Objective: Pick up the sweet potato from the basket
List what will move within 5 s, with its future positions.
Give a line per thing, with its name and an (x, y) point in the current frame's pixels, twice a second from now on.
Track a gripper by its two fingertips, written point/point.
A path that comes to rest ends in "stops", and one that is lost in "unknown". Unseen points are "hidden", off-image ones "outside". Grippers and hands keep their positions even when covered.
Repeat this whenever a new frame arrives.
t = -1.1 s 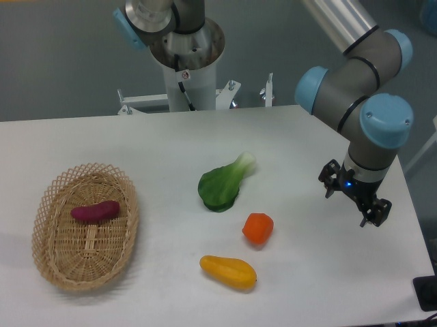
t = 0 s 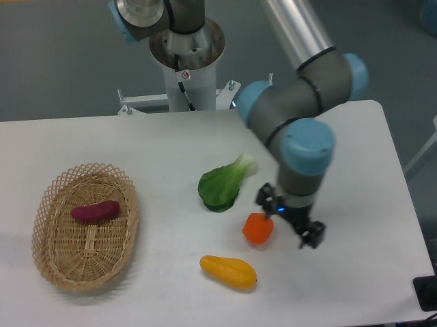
purple sweet potato: (96, 212) (96, 212) (96, 212) (96, 212) (96, 212) (96, 209) (99, 210) (140, 221) (207, 236) (269, 226) (328, 206)
gripper: (307, 244)/(274, 218) (219, 253)/(188, 227) (146, 236)/(121, 208) (111, 221)/(91, 193) (104, 223)/(83, 196) (93, 226)/(77, 208) (77, 222)/(74, 219) (116, 240)/(112, 236) (206, 251)/(200, 248) (267, 239)/(261, 236) (322, 219)/(316, 215)

